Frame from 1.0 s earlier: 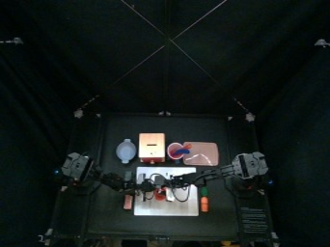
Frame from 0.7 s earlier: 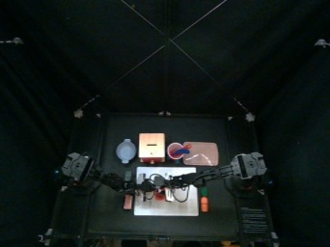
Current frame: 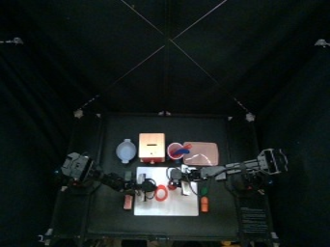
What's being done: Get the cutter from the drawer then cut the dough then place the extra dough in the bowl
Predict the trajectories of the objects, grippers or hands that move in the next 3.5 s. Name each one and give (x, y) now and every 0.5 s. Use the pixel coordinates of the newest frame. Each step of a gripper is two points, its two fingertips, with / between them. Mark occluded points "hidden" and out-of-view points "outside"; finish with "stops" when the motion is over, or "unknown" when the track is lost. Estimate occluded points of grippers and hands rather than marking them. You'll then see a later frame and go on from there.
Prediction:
red dough ring: (161, 193) (161, 193) (161, 193) (162, 191) (160, 178) (140, 151) (130, 152) (127, 152)
red round cutter: (172, 185) (180, 183) stops
left gripper: (157, 189)/(156, 187) (159, 189)/(159, 184) (159, 193)/(160, 184) (159, 189)/(160, 187) (160, 177)/(160, 175) (139, 150)/(139, 148) (130, 151)/(129, 149) (127, 151)/(128, 147)
right gripper: (171, 185)/(171, 182) (179, 183)/(179, 180) (179, 185)/(179, 179) (179, 185)/(179, 179) (178, 184)/(178, 178) (174, 181)/(174, 176) (167, 176)/(166, 174) (165, 175)/(165, 173)

